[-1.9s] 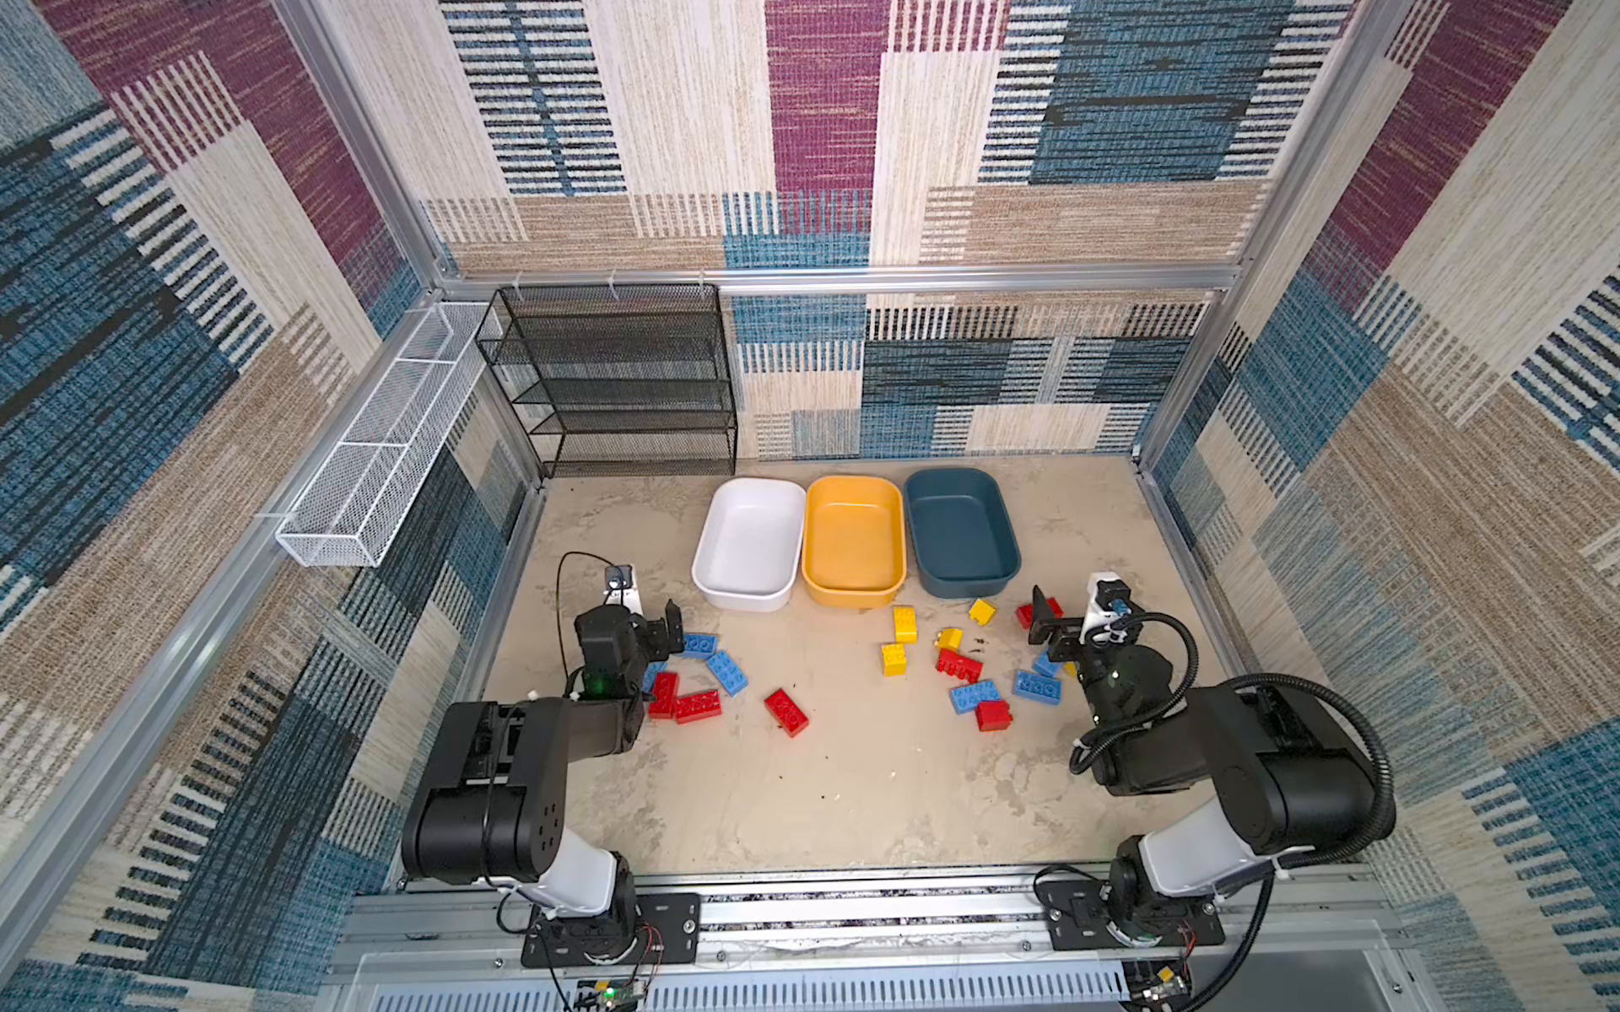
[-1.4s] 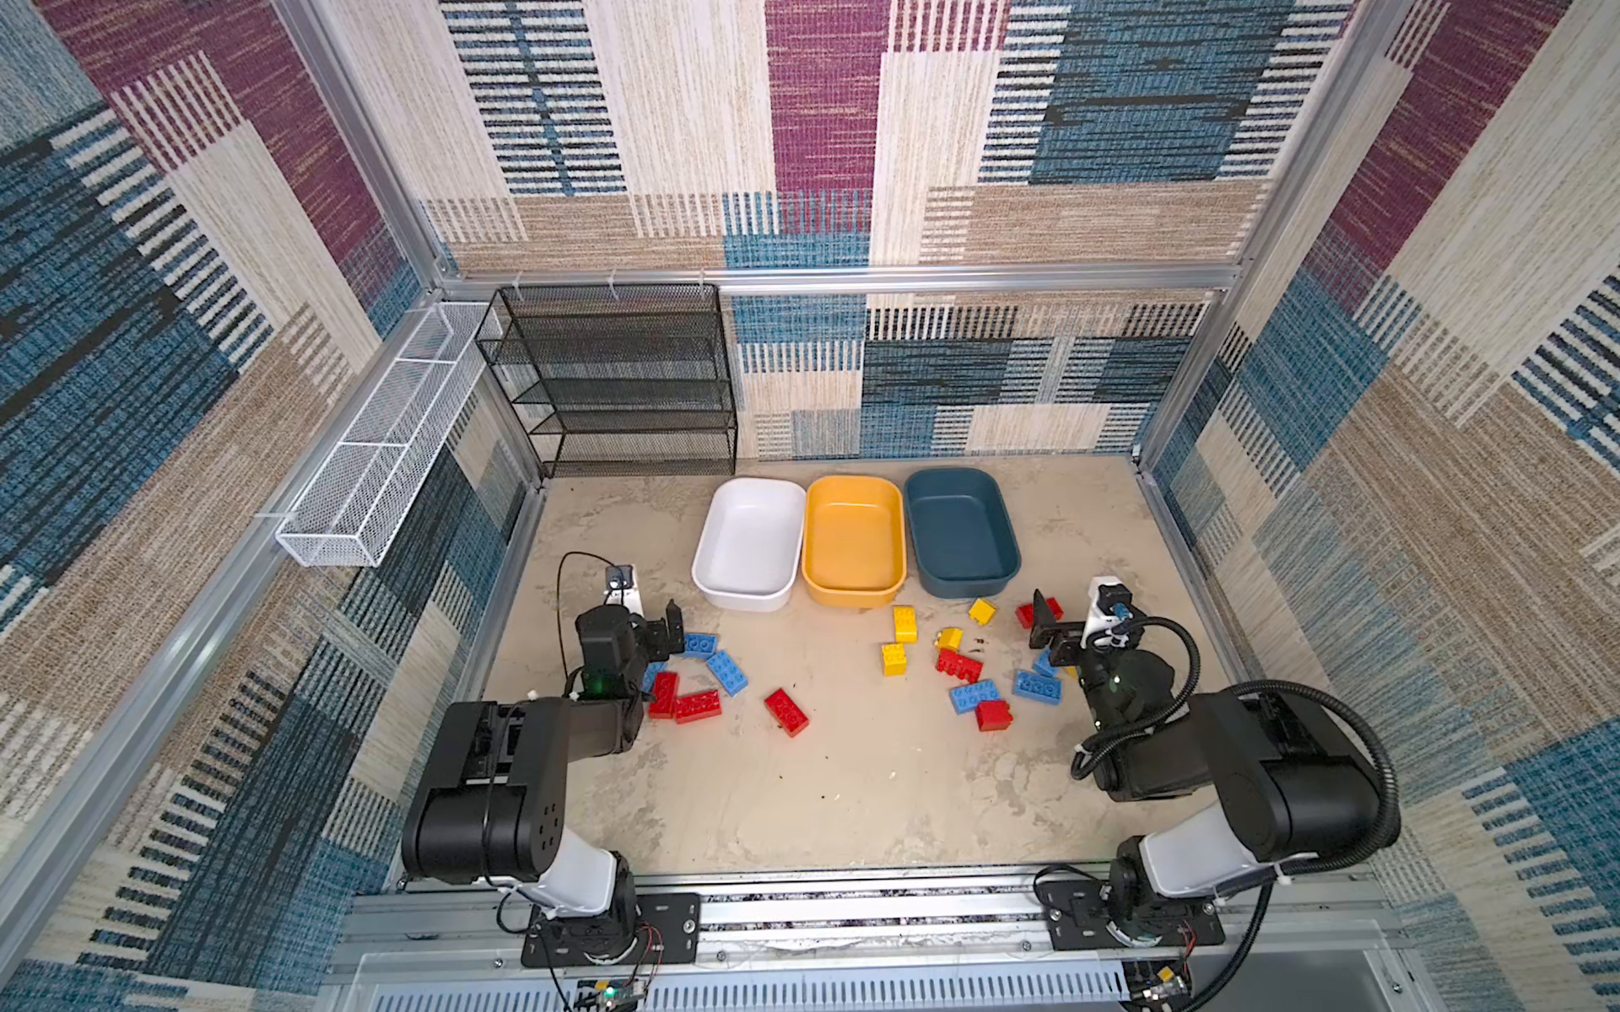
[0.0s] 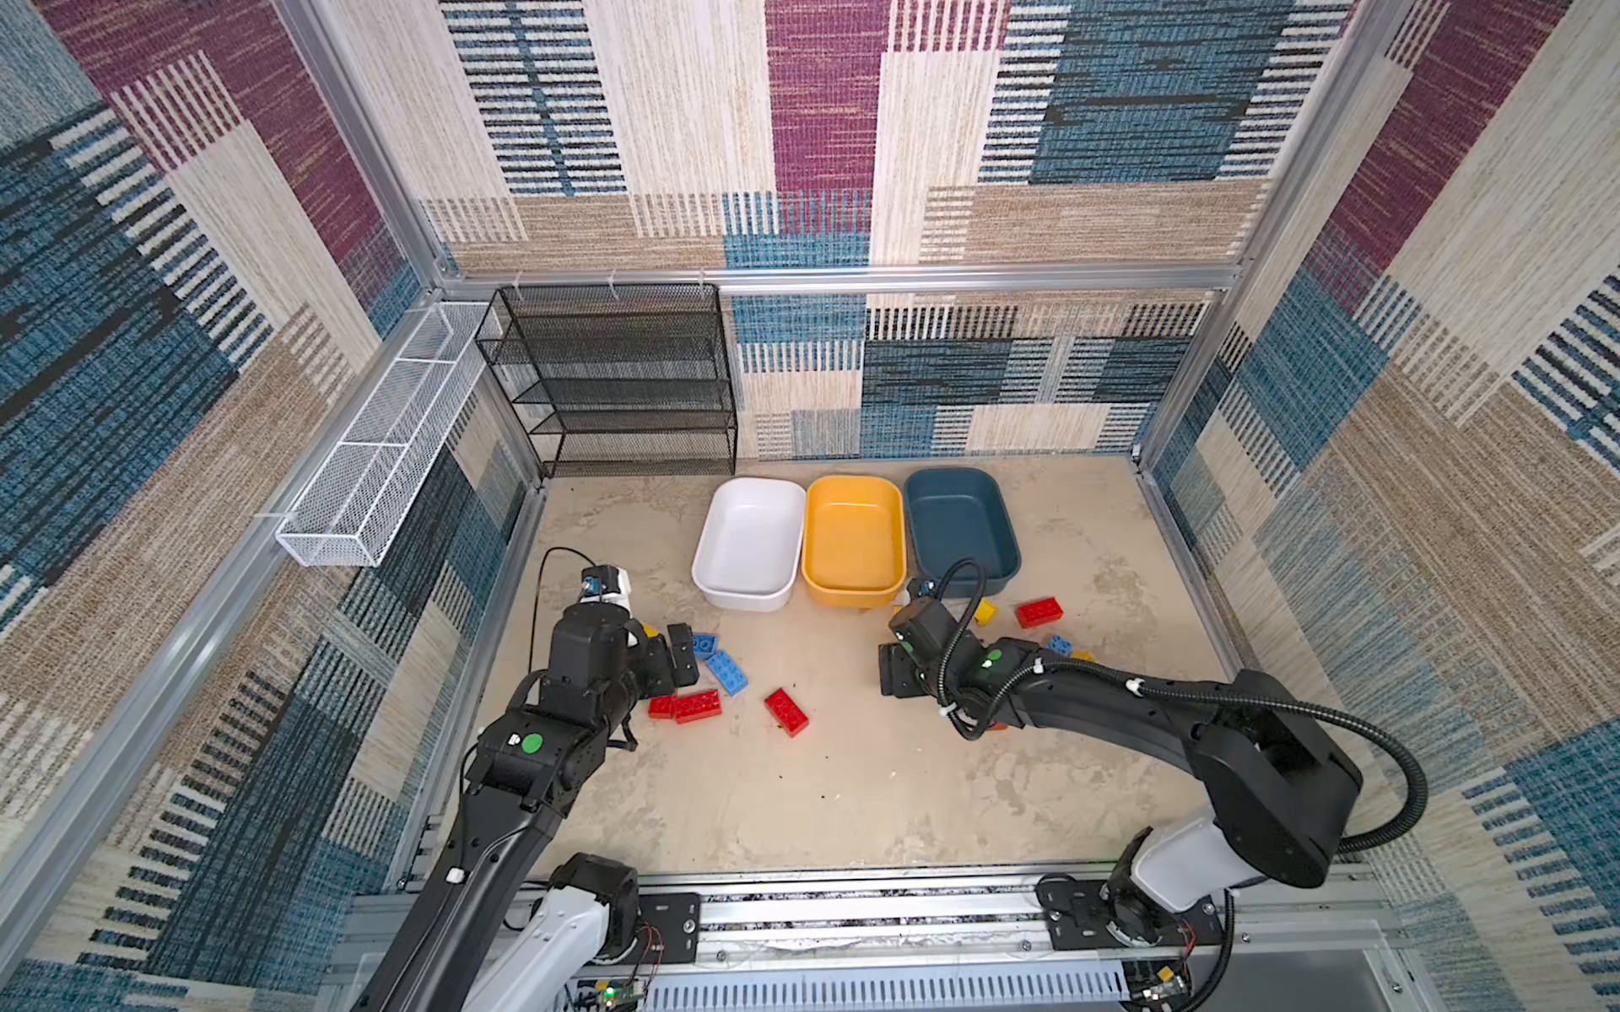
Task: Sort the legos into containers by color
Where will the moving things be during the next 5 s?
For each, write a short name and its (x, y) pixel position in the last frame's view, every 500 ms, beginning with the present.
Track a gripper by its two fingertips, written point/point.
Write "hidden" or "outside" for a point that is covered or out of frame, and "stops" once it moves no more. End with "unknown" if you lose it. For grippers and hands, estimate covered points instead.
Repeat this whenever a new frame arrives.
left gripper: (688, 627)/(696, 678) (701, 635)/(706, 691) (706, 635)/(709, 693) (709, 635)/(711, 693) (709, 632)/(714, 691) (702, 629)/(707, 686) (691, 625)/(689, 674) (684, 627)/(663, 657) (678, 629)/(635, 655) (684, 613)/(638, 641) (698, 585)/(663, 613)
right gripper: (881, 648)/(883, 693) (871, 643)/(876, 686) (868, 643)/(873, 683) (891, 579)/(894, 622) (935, 525)/(937, 559) (947, 518)/(950, 554) (946, 538)/(954, 580) (932, 598)/(952, 645) (923, 624)/(950, 672) stops

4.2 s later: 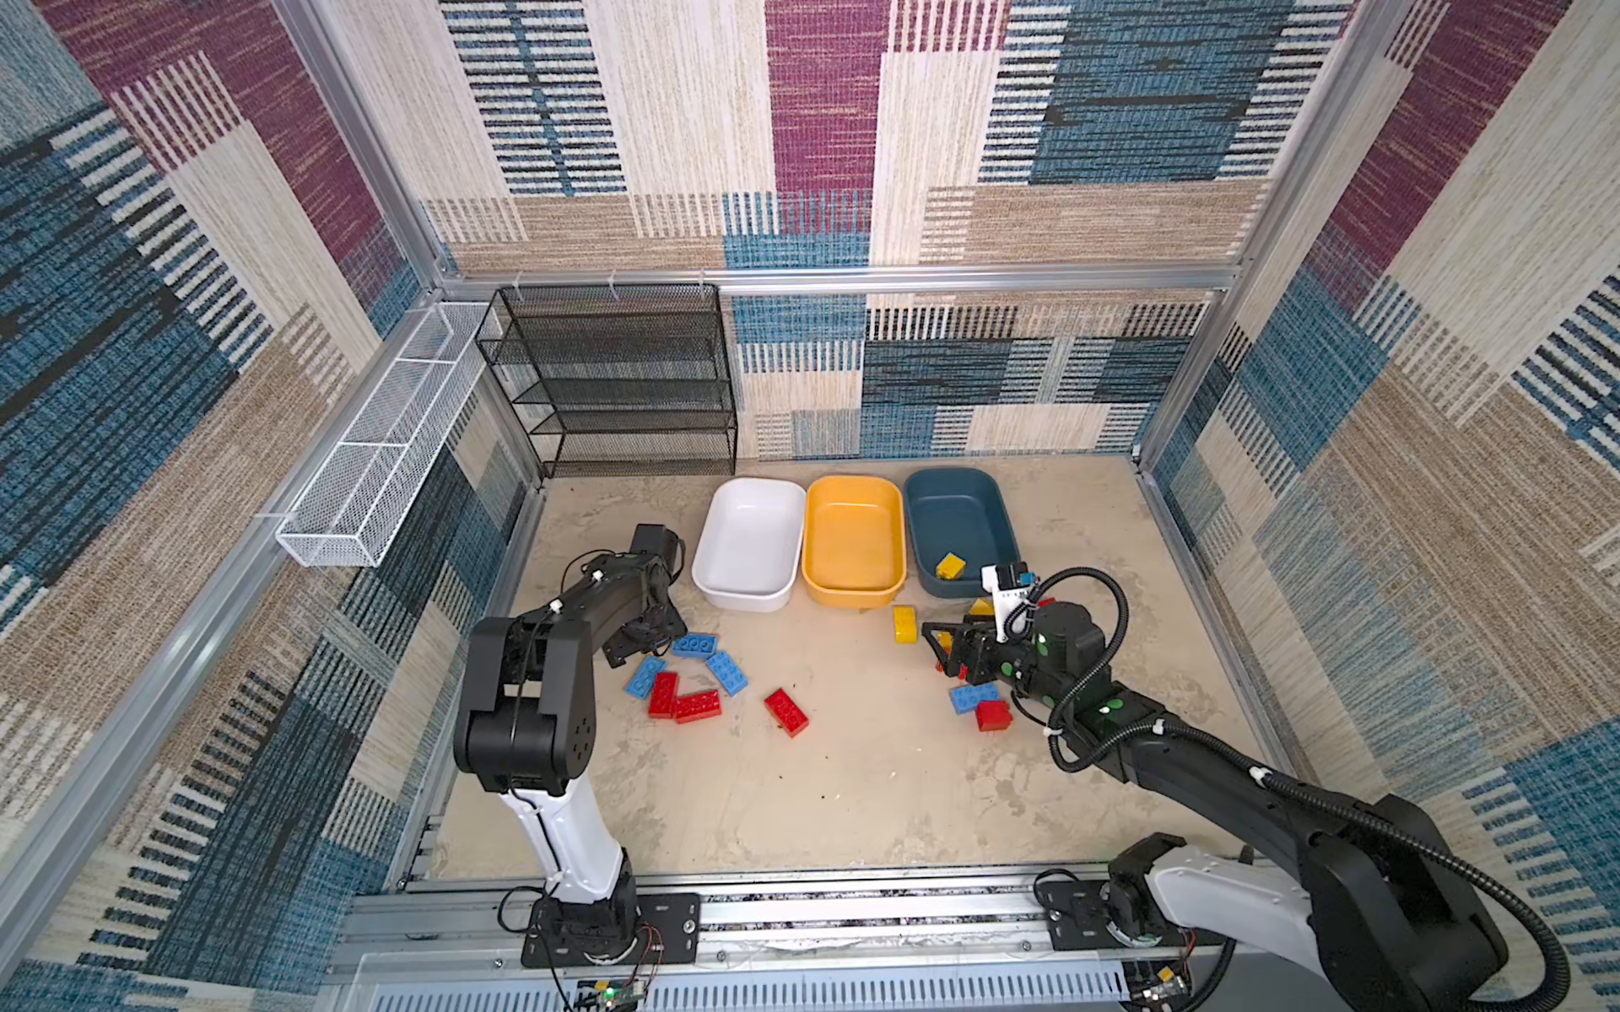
left gripper: (676, 630)/(623, 658) (690, 602)/(648, 630) (704, 574)/(673, 602) (841, 522)/(822, 550) (933, 506)/(928, 535) (960, 501)/(955, 534) (919, 481)/(917, 528) (810, 559)/(808, 616) (750, 624)/(748, 681) (731, 647)/(728, 703) (727, 644)/(724, 701)
right gripper: (921, 625)/(949, 673) (921, 625)/(949, 673) (921, 625)/(949, 673) (936, 615)/(967, 671) (949, 616)/(982, 677) (952, 616)/(983, 675) (930, 616)/(950, 663) (904, 621)/(910, 665) (889, 614)/(890, 657) (881, 604)/(881, 644) (882, 605)/(882, 644)

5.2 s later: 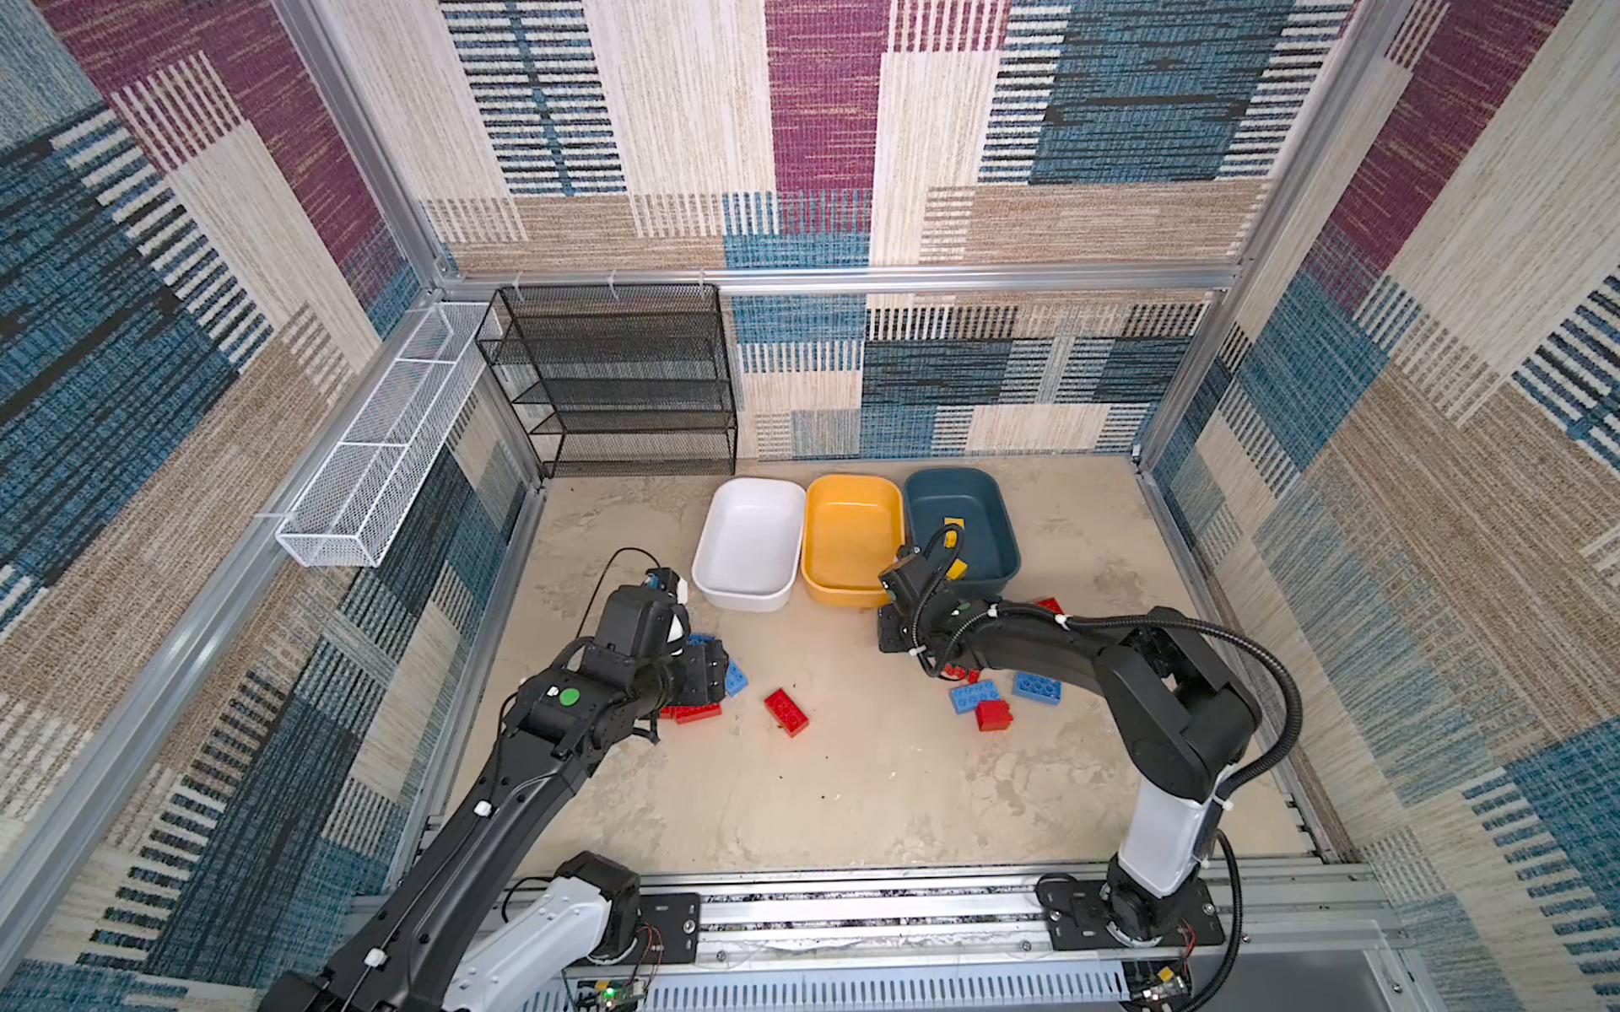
left gripper: (724, 643)/(721, 701) (719, 648)/(716, 706) (732, 648)/(729, 703) (769, 644)/(761, 697) (806, 641)/(793, 692) (843, 638)/(825, 686) (930, 619)/(911, 661) (982, 632)/(962, 668) (979, 630)/(959, 661) stops
right gripper: (883, 610)/(883, 650) (894, 582)/(899, 622) (934, 514)/(942, 546) (949, 522)/(961, 561) (964, 530)/(981, 575) (980, 539)/(1000, 590) (1019, 567)/(1046, 637) (1050, 592)/(1078, 678) (1040, 616)/(1071, 692) (1035, 623)/(1065, 696) (1028, 625)/(1058, 696)

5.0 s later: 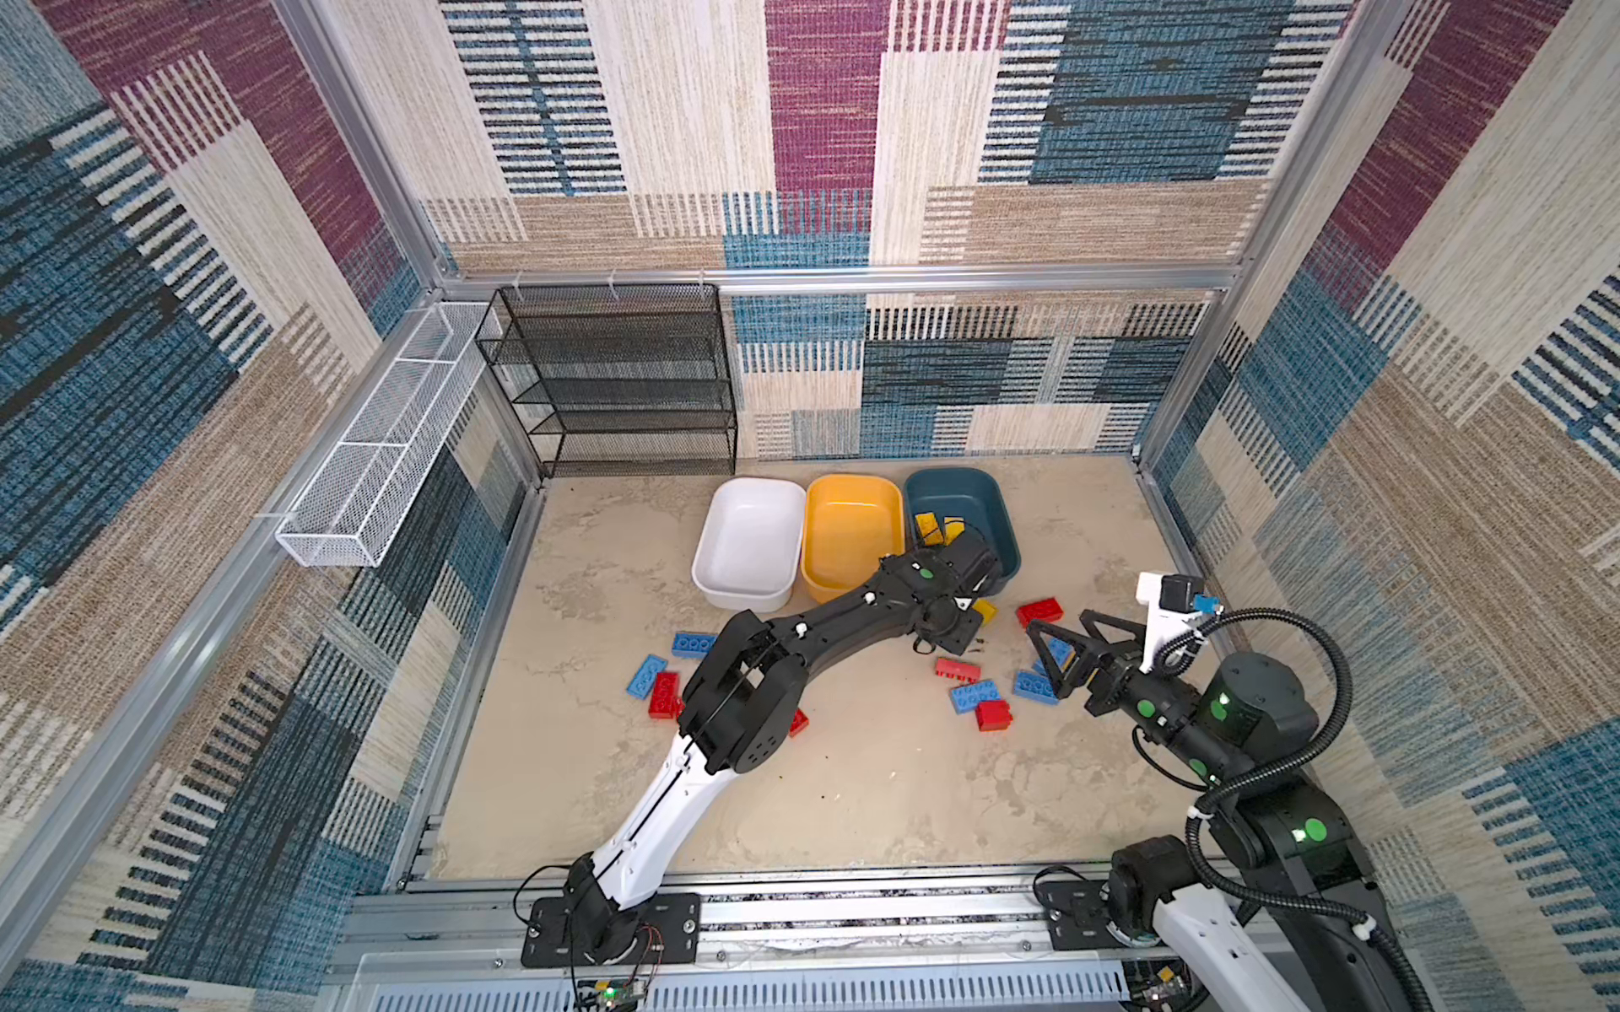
left gripper: (980, 625)/(959, 653) (972, 564)/(954, 594) (965, 536)/(949, 568) (963, 522)/(950, 560) (920, 584)/(905, 629) (856, 672)/(834, 724) (828, 708)/(801, 763) stops
right gripper: (1028, 625)/(1058, 696) (1013, 631)/(1041, 696) (1006, 631)/(1034, 694) (1008, 624)/(1030, 681) (1042, 626)/(1046, 668) (1074, 633)/(1066, 664) (1080, 640)/(1069, 667) (1078, 645)/(1068, 671) (1076, 642)/(1066, 670) (1069, 620)/(1060, 649) (1036, 572)/(1031, 603)

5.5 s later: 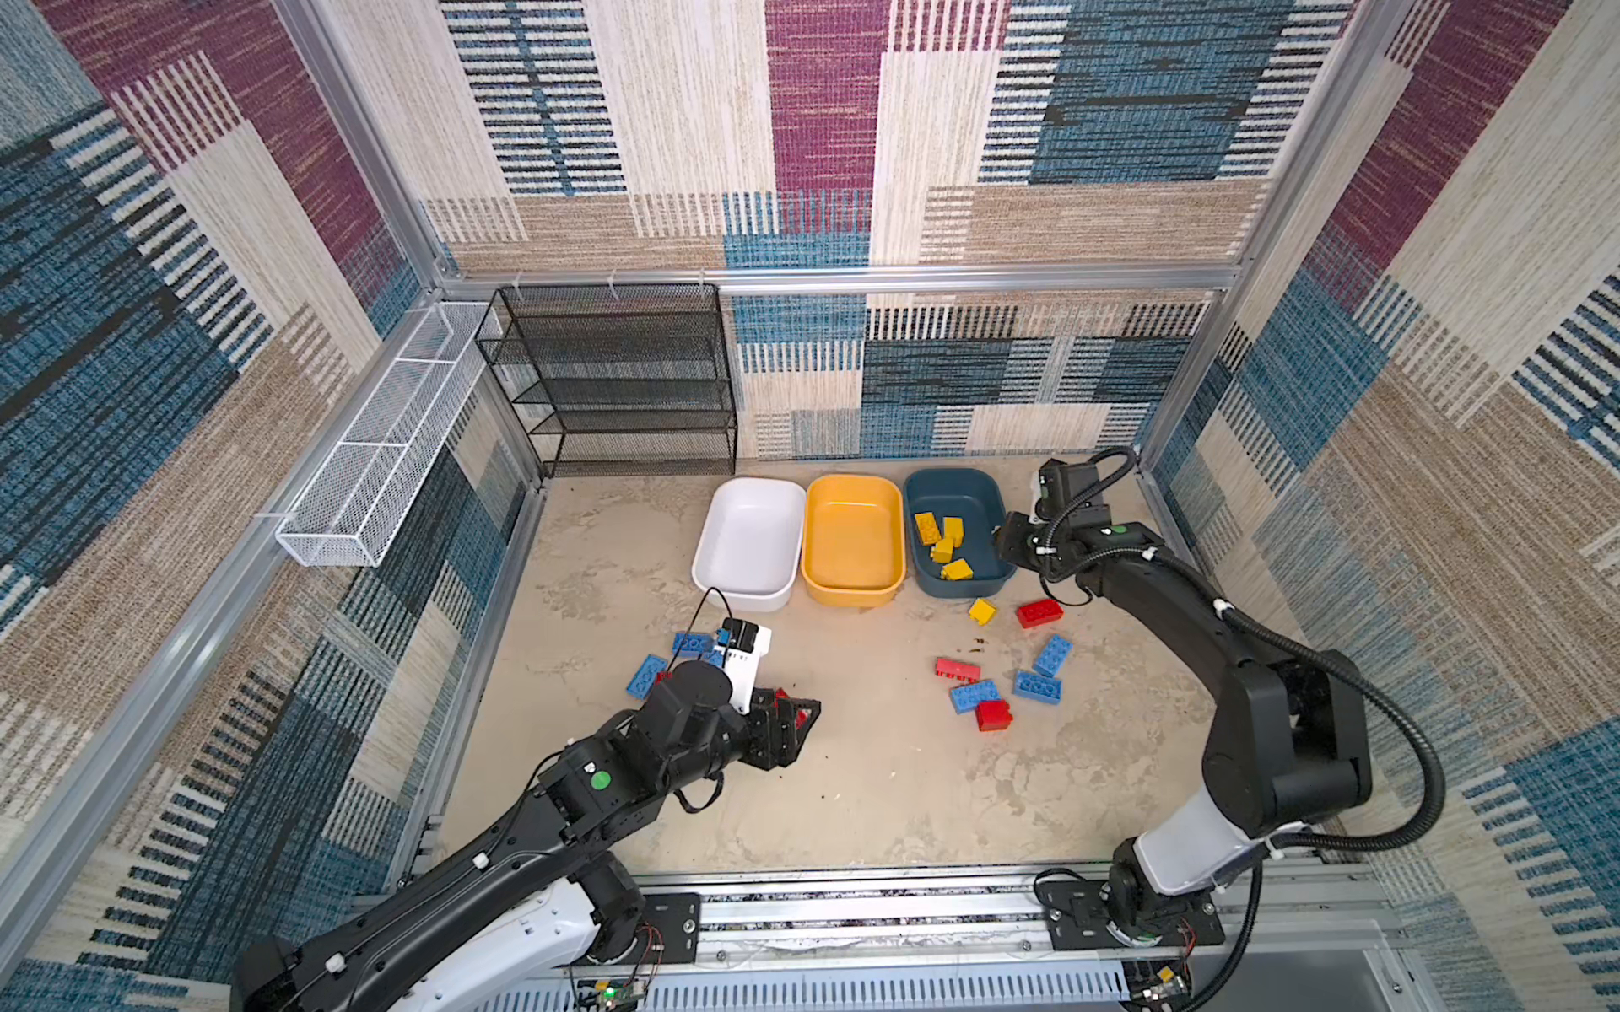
left gripper: (820, 703)/(792, 764) (827, 673)/(803, 733) (834, 643)/(814, 702) (840, 612)/(825, 670) (824, 642)/(806, 698) (824, 664)/(808, 720) (833, 659)/(820, 713) (845, 645)/(833, 701) (828, 655)/(815, 711) (802, 713)/(790, 764) (806, 712)/(792, 764)
right gripper: (1002, 524)/(1002, 557) (986, 512)/(988, 546) (969, 500)/(974, 536) (952, 488)/(959, 526) (973, 570)/(979, 611) (968, 597)/(969, 638) (964, 595)/(964, 634) (972, 600)/(972, 638) (982, 589)/(985, 627) (967, 501)/(969, 536) (948, 509)/(958, 539)

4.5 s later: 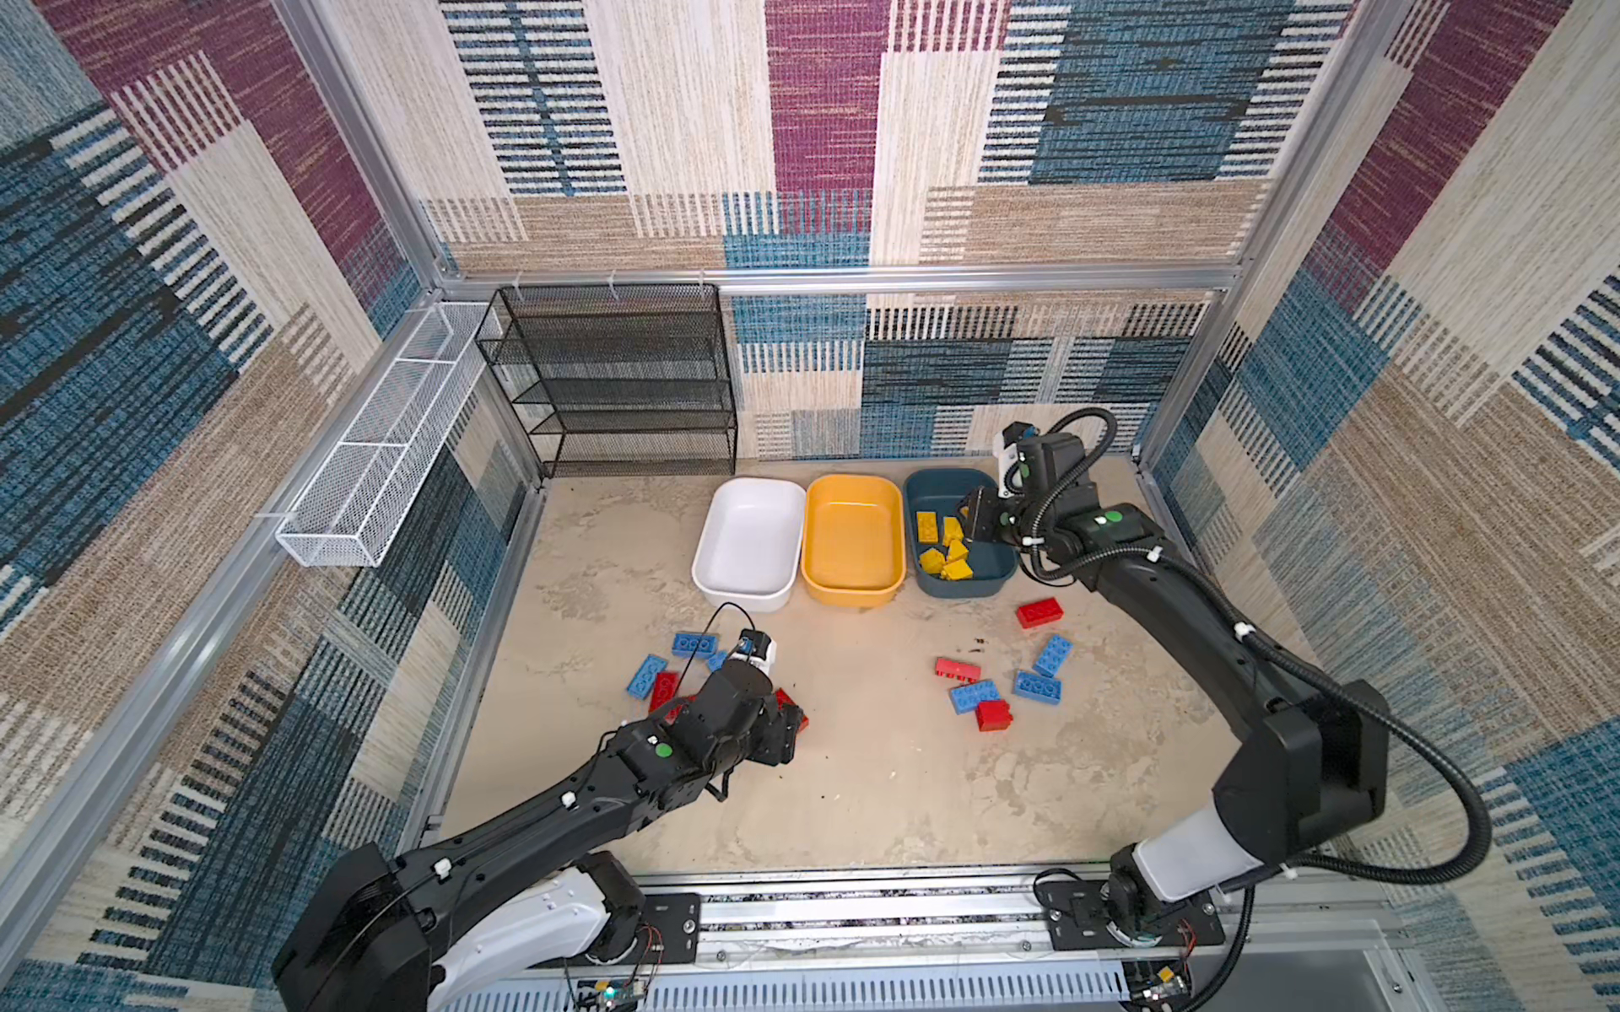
red lego brick: (787, 711) (787, 711) (787, 711) (787, 711) (787, 711) (787, 711) (787, 711) (794, 687) (804, 651) (818, 602) (837, 544)
left gripper: (802, 713)/(790, 764) (806, 712)/(792, 764) (810, 711)/(795, 764) (818, 711)/(791, 754) (825, 711)/(788, 744) (833, 711)/(785, 734) (812, 713)/(787, 736) (813, 689)/(794, 711) (821, 652)/(800, 673) (834, 600)/(810, 618) (856, 537)/(824, 550)
right gripper: (967, 501)/(969, 536) (948, 509)/(958, 539) (929, 516)/(947, 541) (932, 557)/(956, 592) (936, 599)/(965, 643) (939, 640)/(975, 693) (924, 649)/(966, 704) (926, 649)/(966, 705) (929, 647)/(968, 704) (931, 642)/(968, 700) (933, 635)/(963, 689)

